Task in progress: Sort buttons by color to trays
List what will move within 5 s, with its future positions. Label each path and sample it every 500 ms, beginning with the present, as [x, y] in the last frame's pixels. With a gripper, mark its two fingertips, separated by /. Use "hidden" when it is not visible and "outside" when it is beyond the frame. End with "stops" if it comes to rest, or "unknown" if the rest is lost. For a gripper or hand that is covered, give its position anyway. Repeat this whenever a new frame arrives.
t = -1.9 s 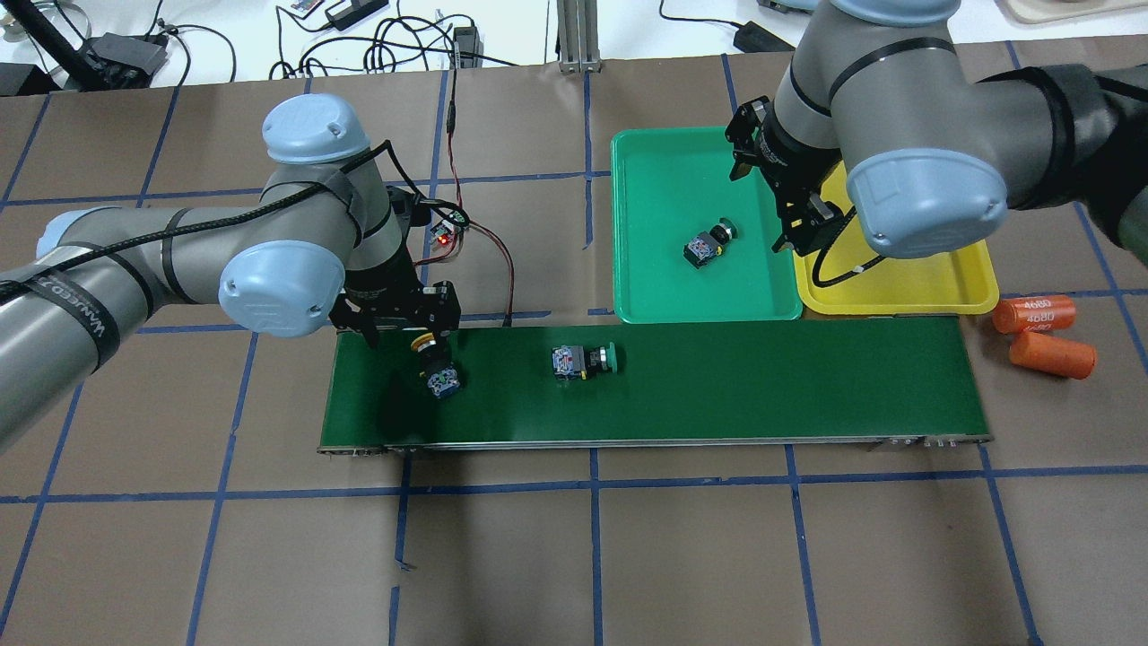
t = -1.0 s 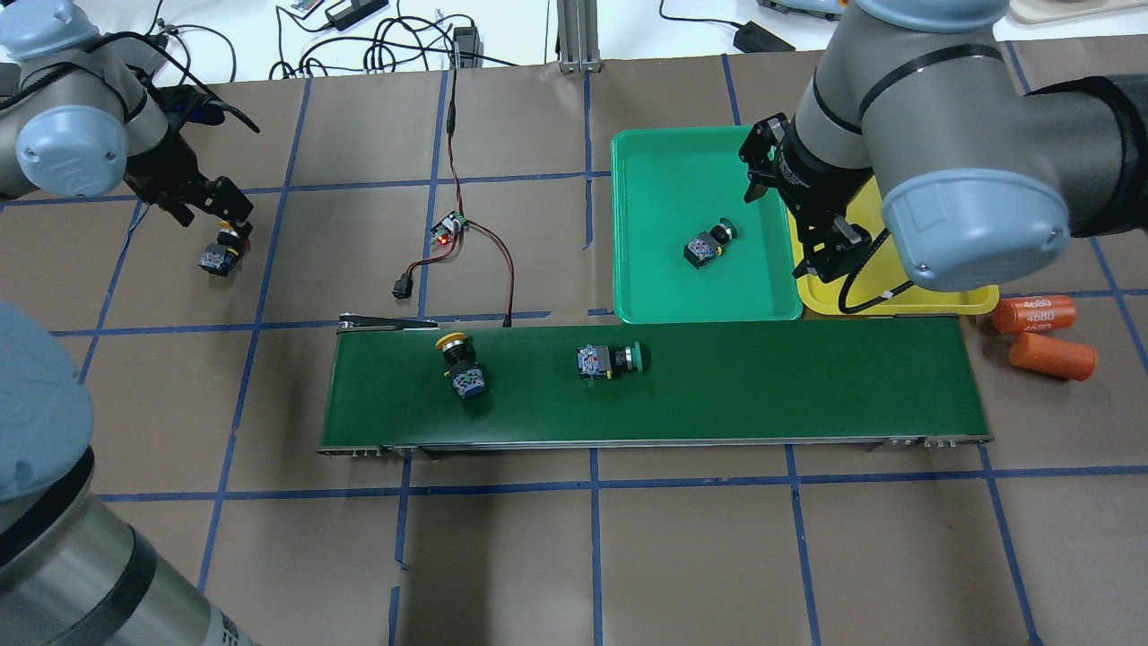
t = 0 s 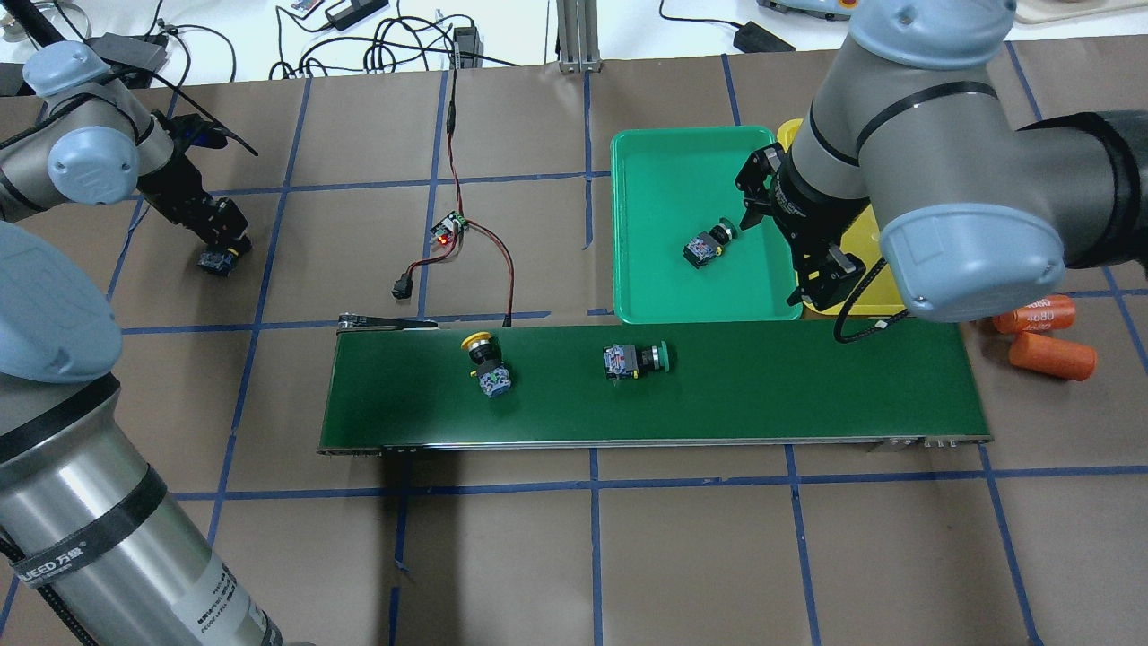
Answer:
yellow push button: [488, 364] [502, 364] [516, 364] [529, 364] [542, 364] [555, 364] [569, 363] [583, 363] [596, 362] [608, 362] [620, 362]
yellow push button: [224, 249] [237, 255] [284, 280] [339, 318] [383, 356] [409, 371] [424, 371] [439, 371] [452, 371] [465, 371] [477, 370]
green push button: [637, 359] [651, 359] [665, 359] [678, 359] [691, 359] [701, 358] [711, 357] [720, 355] [718, 322] [713, 263] [708, 198]
robot's left gripper: [208, 238]/[247, 246] [234, 242]/[251, 246] [275, 268]/[296, 270] [345, 328]/[370, 327] [386, 360]/[411, 358] [370, 351]/[423, 346] [336, 300]/[411, 293] [272, 267]/[364, 261] [256, 268]/[351, 262] [248, 250]/[343, 245] [242, 239]/[339, 234]
robot's right gripper: [752, 227]/[795, 296] [749, 241]/[792, 308] [743, 273]/[785, 338] [721, 284]/[757, 347] [709, 308]/[740, 369] [707, 313]/[738, 374] [707, 316]/[738, 375] [711, 336]/[728, 370] [711, 317]/[727, 346] [705, 236]/[726, 265] [699, 175]/[720, 202]

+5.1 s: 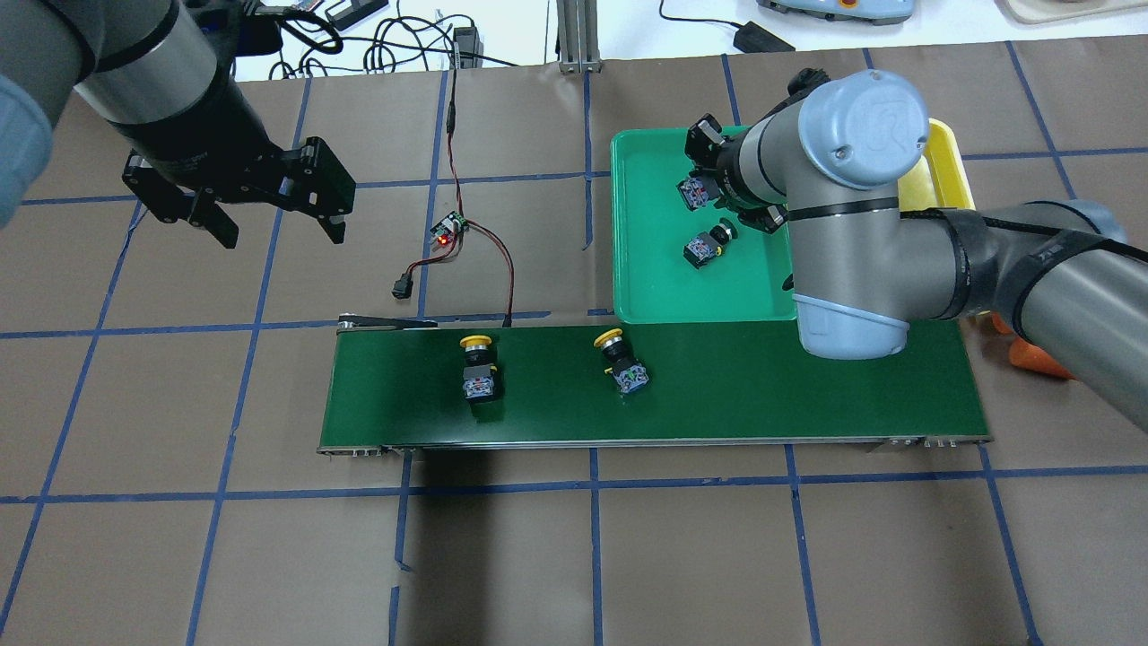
yellow push button: [622, 362] [635, 362] [649, 362] [662, 361] [675, 361] [689, 361] [704, 362] [729, 345] [771, 301] [860, 222] [900, 194]
yellow push button: [479, 370] [492, 370] [504, 369] [517, 368] [529, 368] [542, 368] [555, 368] [568, 367] [580, 367] [593, 366] [606, 366]
green push button: [707, 187] [648, 242] stops
robot's left gripper: [240, 240]/[337, 235] [238, 246]/[336, 240] [221, 275]/[322, 268] [219, 253]/[316, 236] [211, 255]/[313, 234] [216, 236]/[315, 218] [222, 215]/[318, 198] [221, 208]/[317, 191] [224, 211]/[319, 195] [222, 204]/[317, 188] [230, 216]/[323, 199]
robot's right gripper: [699, 170]/[721, 198] [695, 152]/[739, 208] [696, 202]/[745, 256] [706, 276]/[778, 303] [689, 307]/[764, 300] [672, 338]/[743, 331] [672, 364]/[741, 359] [696, 383]/[736, 380] [727, 351]/[758, 351] [842, 234]/[873, 238] [901, 179]/[943, 187]

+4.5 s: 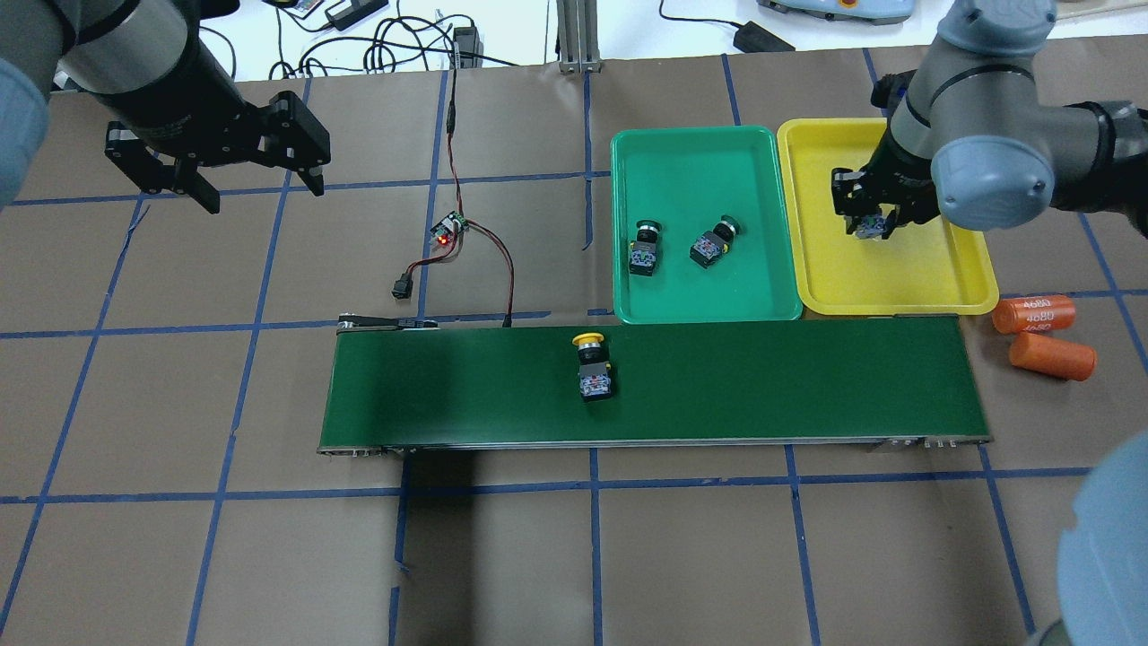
yellow push button: [870, 214] [899, 195] [893, 201] hidden hidden hidden [893, 201] [893, 201] [893, 201] hidden [893, 201]
yellow push button: [594, 366] [607, 366] [618, 366] [630, 365] [643, 365] [655, 364] [668, 366] [683, 355] [698, 337] [770, 263] [843, 217]
robot's left gripper: [223, 205]/[317, 188] [231, 217]/[324, 200] [225, 224]/[321, 208] [235, 237]/[329, 220] [222, 229]/[321, 213] [204, 219]/[307, 203] [196, 233]/[299, 219] [186, 236]/[290, 223] [191, 240]/[294, 226] [205, 247]/[307, 230] [209, 226]/[308, 210]
robot's right gripper: [851, 227]/[881, 231] [900, 178]/[947, 187] [875, 169]/[951, 182] [787, 216]/[871, 224] [687, 264]/[765, 276] [662, 317]/[735, 328] [649, 345]/[720, 354] [652, 361]/[709, 365] [680, 344]/[710, 346] [754, 255]/[785, 258] [845, 196]/[875, 199]

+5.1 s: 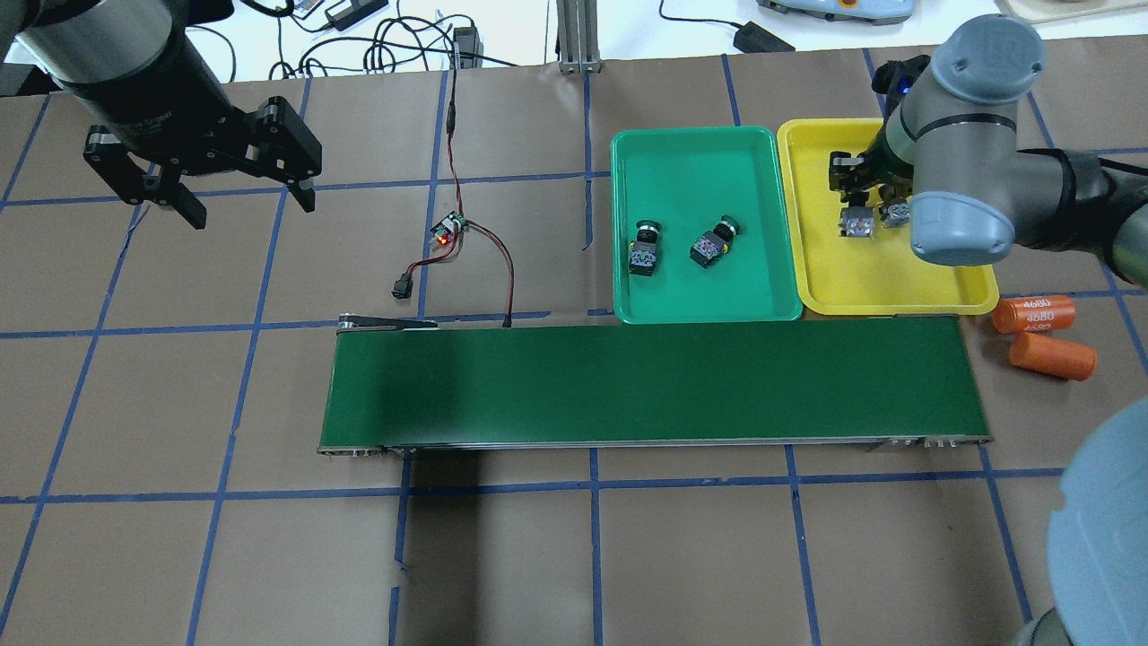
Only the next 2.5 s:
robot's right gripper: [849, 193]/[884, 197] [836, 190]/[912, 197] [800, 222]/[891, 223] [776, 269]/[868, 268] [791, 263]/[887, 264] [809, 262]/[908, 264]

